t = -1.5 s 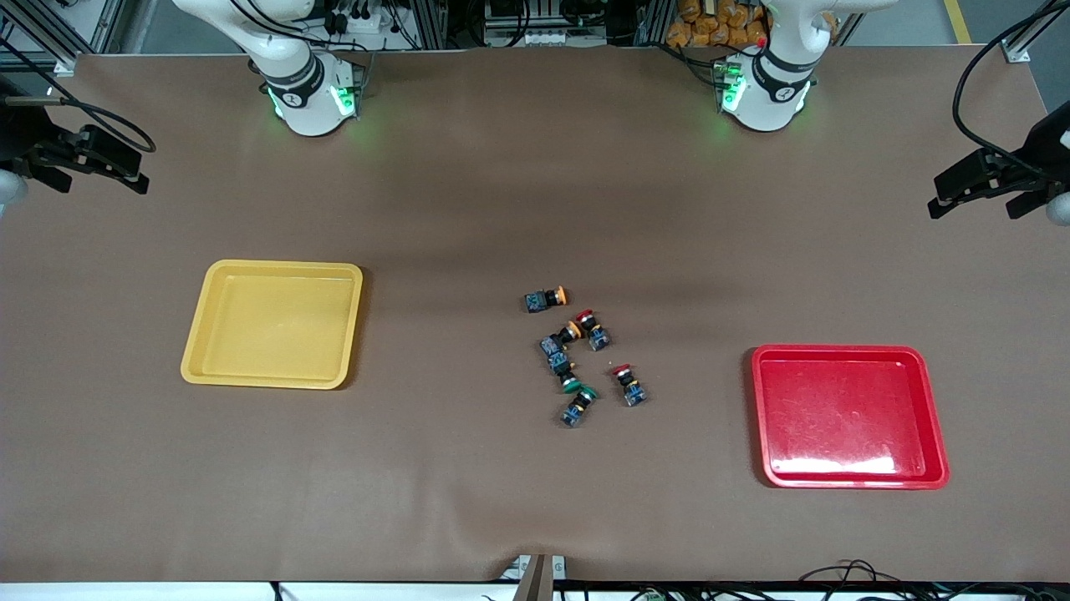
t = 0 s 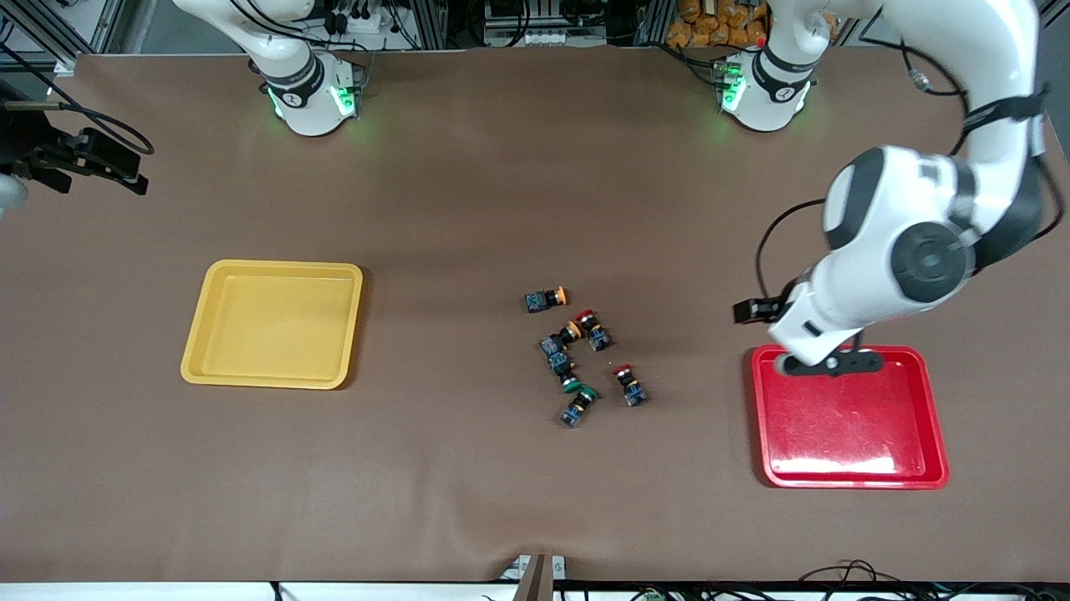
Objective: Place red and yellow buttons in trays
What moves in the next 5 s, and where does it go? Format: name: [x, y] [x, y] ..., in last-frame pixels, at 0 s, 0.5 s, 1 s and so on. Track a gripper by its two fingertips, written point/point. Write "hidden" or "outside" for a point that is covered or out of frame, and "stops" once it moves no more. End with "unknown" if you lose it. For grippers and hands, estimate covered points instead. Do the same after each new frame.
red push button: [629, 386] [629, 386] [629, 386] [629, 386] [629, 386] [629, 386] [668, 394] [735, 404] [834, 410] [875, 407] [880, 409]
robot's left gripper: [742, 320]/[798, 317] [682, 359]/[730, 345] [644, 394]/[685, 375] [623, 408]/[661, 388] [614, 404]/[651, 389] [627, 402]/[642, 396] [658, 413]/[674, 407] [730, 424]/[747, 420] [827, 428]/[845, 427] [864, 424]/[882, 424] [875, 423]/[894, 425]
robot's right gripper: [73, 187]/[144, 188] [73, 187]/[144, 188] [72, 188]/[143, 189] [74, 190]/[144, 191] [74, 190]/[145, 191] [75, 191]/[145, 192] [75, 191]/[146, 192] [75, 191]/[146, 192] [100, 211]/[167, 210] [201, 261]/[259, 256] [347, 262]/[395, 283]

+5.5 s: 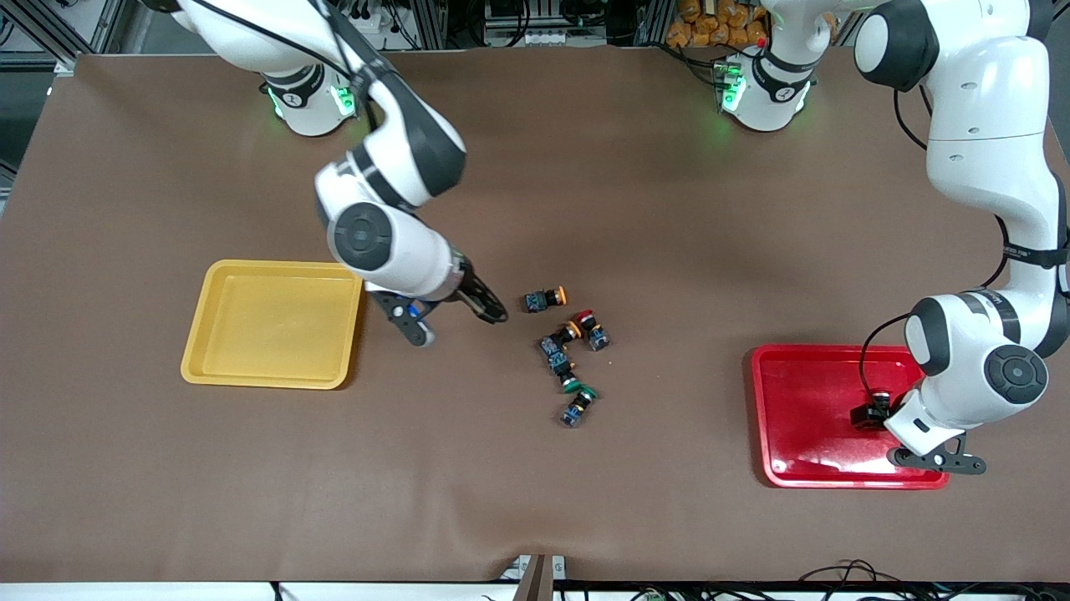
red push button: [592, 329] [592, 329] [592, 329] [592, 329] [592, 329] [592, 329] [592, 329] [592, 329] [592, 329] [608, 335] [688, 364]
yellow push button: [545, 299] [545, 299] [545, 299] [540, 300] [492, 302] [386, 301] [259, 302] [256, 309] [262, 314] [262, 314] hidden
robot's left gripper: [861, 428]/[908, 432] [859, 432]/[912, 438] [856, 435]/[910, 441] [832, 423]/[885, 426] [781, 402]/[832, 400] [695, 379]/[744, 371] [623, 346]/[667, 335] [581, 340]/[621, 326] [587, 340]/[613, 330] [603, 349]/[617, 344] [681, 382]/[697, 377]
robot's right gripper: [461, 272]/[495, 307] [515, 276]/[536, 316] [528, 273]/[548, 310] [532, 289]/[546, 315] [486, 300]/[497, 316] [359, 306]/[377, 318] [245, 309]/[264, 315] [236, 317]/[253, 320] [227, 312]/[263, 318] [273, 301]/[313, 320] [377, 286]/[412, 318]

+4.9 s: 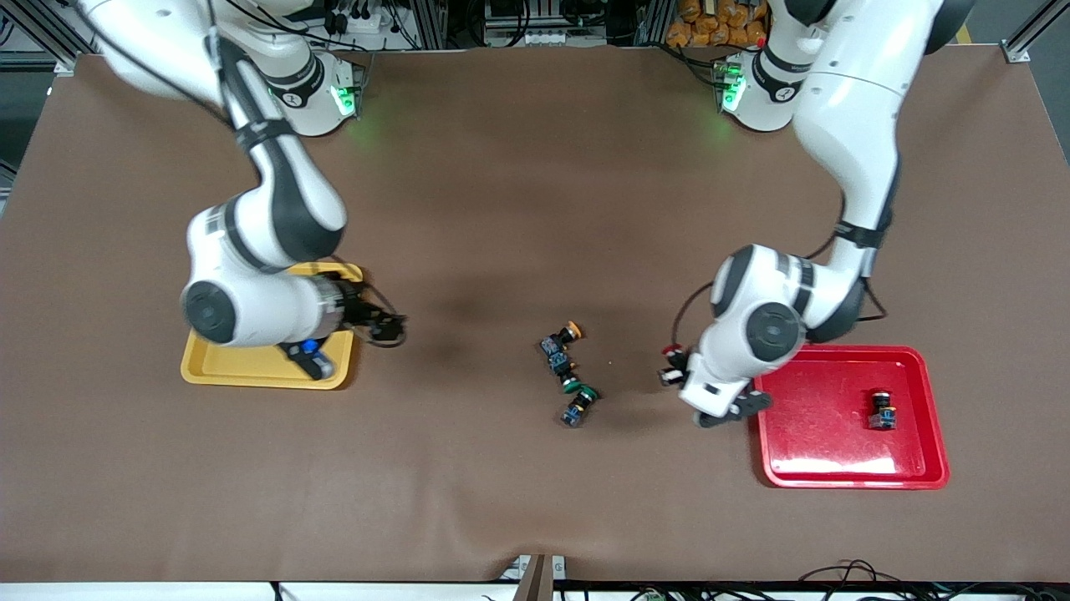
red push button: [679, 362] [750, 380] [820, 397] [837, 404] [846, 410] [855, 416] stops
yellow push button: [560, 337] [560, 337] [560, 337] [558, 338] [556, 338] [554, 339] [482, 336] [396, 333] [328, 329] [297, 328] [290, 329]
robot's left gripper: [671, 378]/[686, 373] [745, 397]/[762, 395] [816, 405]/[833, 406] [843, 419]/[860, 422] [846, 426]/[874, 430] [857, 440]/[912, 443] [852, 393]/[913, 392] [859, 337]/[926, 330] [866, 306]/[934, 299] [884, 293]/[954, 288] [885, 291]/[955, 287]
robot's right gripper: [361, 289]/[398, 319] [469, 291]/[496, 331] [550, 298]/[576, 333] [565, 303]/[592, 334] [561, 316]/[586, 343] [567, 325]/[579, 338] [506, 315]/[520, 330] [393, 315]/[411, 327] [316, 307]/[334, 313] [297, 309]/[313, 313] [279, 302]/[314, 310]

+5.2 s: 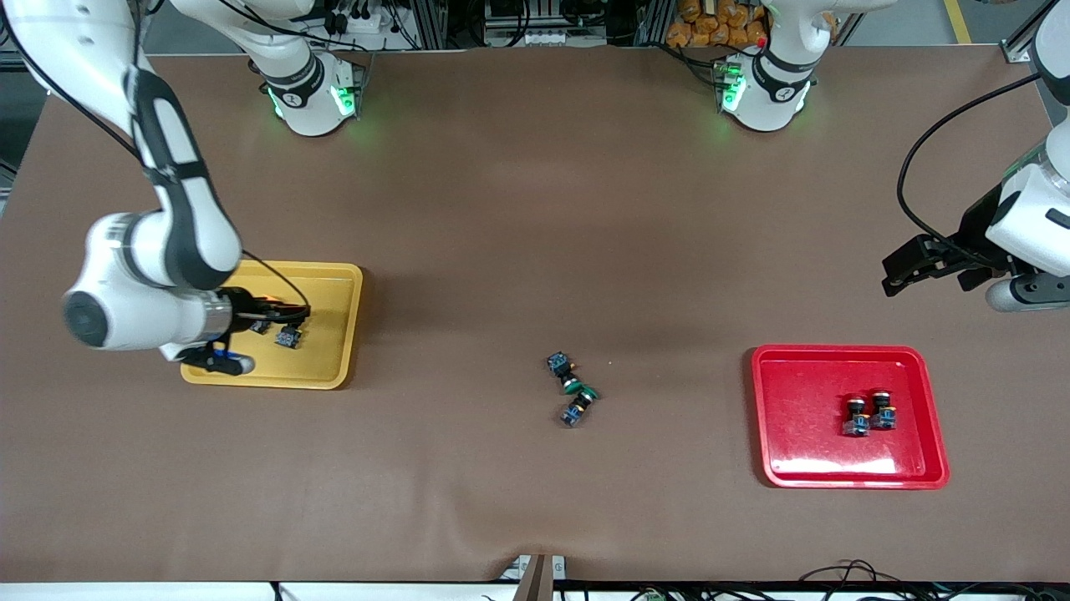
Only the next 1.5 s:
robot's left gripper: [888, 292]/[957, 287] [906, 294]/[975, 286] stops
robot's right gripper: [268, 302]/[308, 310] [190, 295]/[245, 294] [147, 258]/[209, 250] [100, 197]/[170, 194]

